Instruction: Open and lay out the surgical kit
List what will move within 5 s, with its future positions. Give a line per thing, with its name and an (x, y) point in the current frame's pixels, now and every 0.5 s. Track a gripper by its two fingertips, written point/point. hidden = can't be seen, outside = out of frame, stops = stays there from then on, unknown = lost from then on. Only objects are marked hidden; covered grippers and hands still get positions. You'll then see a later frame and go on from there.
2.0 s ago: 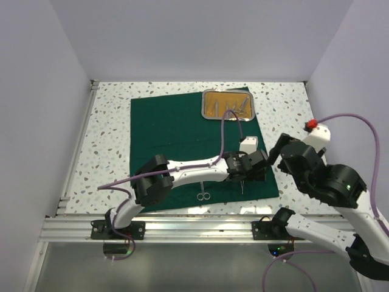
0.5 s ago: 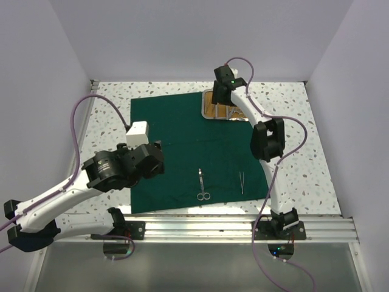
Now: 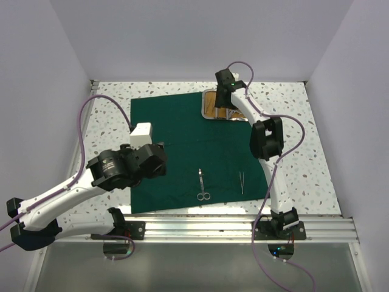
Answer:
robot's left gripper: (140, 164)/(162, 163) (142, 164)/(164, 164) (146, 164)/(168, 165) (146, 164)/(168, 166) (148, 165)/(169, 167) (150, 165)/(171, 167) (150, 165)/(172, 168) (151, 164)/(172, 167) stops
robot's right gripper: (221, 107)/(232, 108) (222, 110)/(232, 111) (224, 110)/(233, 111) (222, 108)/(235, 110) (231, 100)/(242, 103) (232, 96)/(242, 100) (231, 101)/(239, 104) (231, 105)/(236, 106) (228, 108)/(232, 109) (230, 110)/(231, 111) (232, 111)/(233, 111)

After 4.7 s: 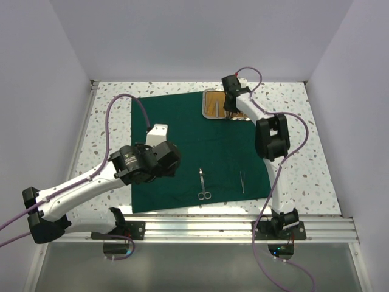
broad steel tweezers: (230, 111) (233, 108) (225, 116) (182, 170) (167, 192) stops
robot's left gripper: (148, 164)/(169, 166) (148, 164)/(170, 165) (146, 152)/(172, 153) (143, 129)/(170, 129) (142, 117)/(169, 116) (140, 120)/(167, 120) (136, 120)/(162, 118) (129, 132)/(155, 130) (131, 132)/(158, 131) (129, 133)/(155, 132) (126, 132)/(151, 131)
robot's right gripper: (231, 111)/(232, 111) (233, 107)/(235, 107) (223, 111)/(224, 111) (182, 170)/(183, 170) (168, 193)/(169, 193) (157, 178)/(177, 174) (196, 102)/(215, 105) (214, 99)/(229, 102) (222, 105)/(236, 107) (223, 112)/(232, 113) (227, 112)/(227, 112)

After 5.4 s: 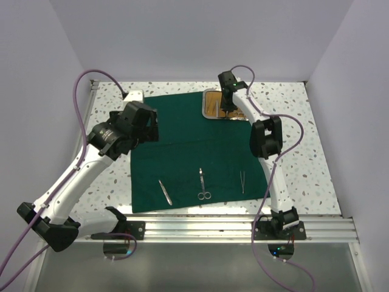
steel scalpel handle: (227, 109) (217, 126) (180, 174) (164, 185) (163, 191) (161, 193) stops
robot's left gripper: (126, 132)/(152, 131) (128, 128)/(154, 128) (126, 117)/(153, 116) (121, 115)/(148, 114) (119, 119)/(146, 118) (120, 121)/(146, 120) (120, 123)/(146, 122) (120, 126)/(146, 124) (121, 132)/(147, 130) (123, 135)/(148, 133) (123, 137)/(149, 136)
robot's right gripper: (227, 112)/(227, 112) (220, 125)/(220, 125) (180, 173)/(180, 173) (165, 188)/(165, 188) (166, 193)/(166, 193) (161, 195)/(161, 195) (153, 195)/(172, 187) (186, 105)/(205, 106) (209, 101)/(225, 104) (215, 108)/(225, 110) (218, 113)/(225, 114)

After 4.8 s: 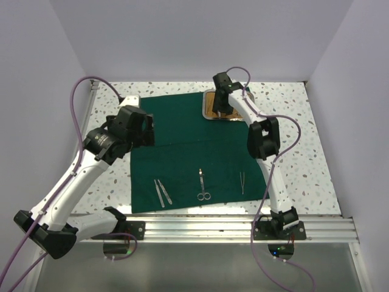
steel scalpel handle: (219, 109) (222, 109) (197, 130) (174, 159) (166, 183) (164, 189) stops
robot's left gripper: (124, 137)/(149, 136) (123, 138)/(148, 138) (124, 137)/(149, 137) (127, 126)/(152, 127) (122, 122)/(149, 122) (121, 120)/(147, 119) (123, 118)/(149, 117) (125, 123)/(151, 122) (129, 125)/(154, 126) (132, 126)/(157, 127) (135, 125)/(159, 127)
robot's right gripper: (218, 113)/(226, 115) (223, 114)/(223, 114) (224, 120)/(224, 120) (172, 169)/(172, 169) (166, 191)/(166, 191) (161, 184)/(180, 181) (209, 97)/(228, 101) (234, 97)/(248, 101) (239, 107)/(250, 110) (246, 108)/(246, 108) (246, 108)/(247, 108)

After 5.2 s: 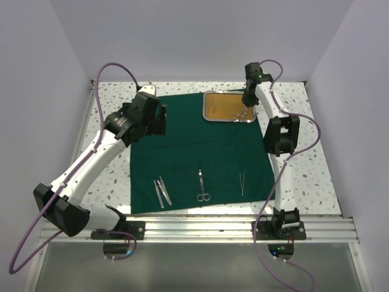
ring-handled steel forceps: (244, 111) (246, 110) (231, 127) (203, 168) (204, 177) (205, 184) stops
robot's right gripper: (248, 106)/(248, 106) (253, 98)/(253, 98) (225, 123)/(225, 123) (199, 171)/(199, 171) (202, 182)/(202, 182) (193, 177)/(213, 176) (217, 114)/(237, 117) (228, 103)/(245, 106) (234, 105)/(249, 110) (236, 106)/(242, 109) (240, 108)/(240, 108)

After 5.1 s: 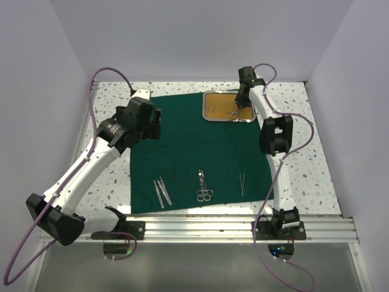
pointed steel scissors: (238, 110) (239, 104) (234, 107) (204, 153) (206, 173) (210, 184) stops
robot's left gripper: (129, 128)/(153, 130) (129, 128)/(154, 130) (130, 129)/(155, 130) (132, 126)/(156, 126) (135, 126)/(159, 125) (137, 126)/(161, 125) (134, 126)/(159, 126) (129, 134)/(154, 134) (129, 135)/(154, 135) stops
robot's right gripper: (240, 108)/(240, 108) (239, 103)/(239, 103) (242, 94)/(242, 94) (205, 144)/(205, 144) (204, 176)/(204, 176) (198, 153)/(219, 153) (200, 108)/(218, 109) (212, 104)/(227, 107) (212, 110)/(222, 111) (217, 111)/(219, 111) (218, 111)/(218, 111)

